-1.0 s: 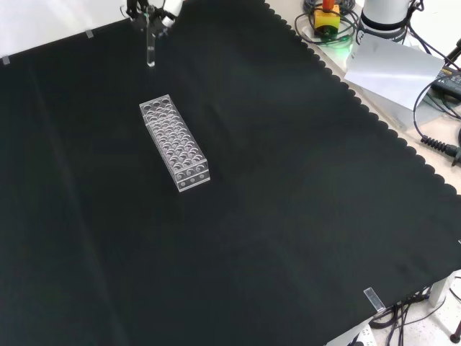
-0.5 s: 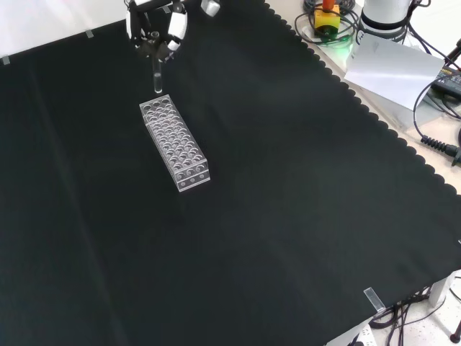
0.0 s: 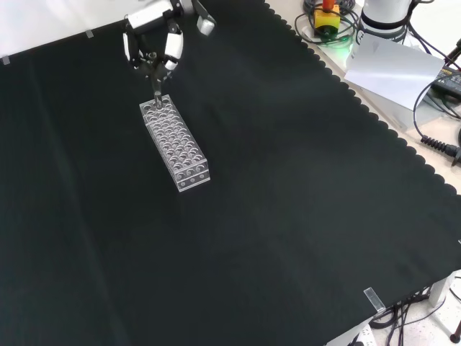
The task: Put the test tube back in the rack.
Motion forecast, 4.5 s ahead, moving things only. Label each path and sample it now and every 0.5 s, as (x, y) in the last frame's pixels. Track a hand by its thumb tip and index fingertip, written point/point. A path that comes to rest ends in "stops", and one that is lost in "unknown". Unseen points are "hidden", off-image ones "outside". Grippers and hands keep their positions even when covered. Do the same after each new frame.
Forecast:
clear glass test tube: (156, 81) (154, 96) (154, 105) (155, 112) (157, 115) (158, 118) (157, 122) (156, 127) (159, 131) (161, 136)
white five-fingered robot hand: (145, 69)/(161, 76) (144, 86)/(158, 92) (143, 96)/(158, 101) (144, 105)/(159, 108) (145, 106)/(161, 110) (147, 110)/(162, 113) (146, 115)/(161, 118) (145, 120)/(160, 122) (148, 126)/(163, 129) (139, 131)/(163, 130)

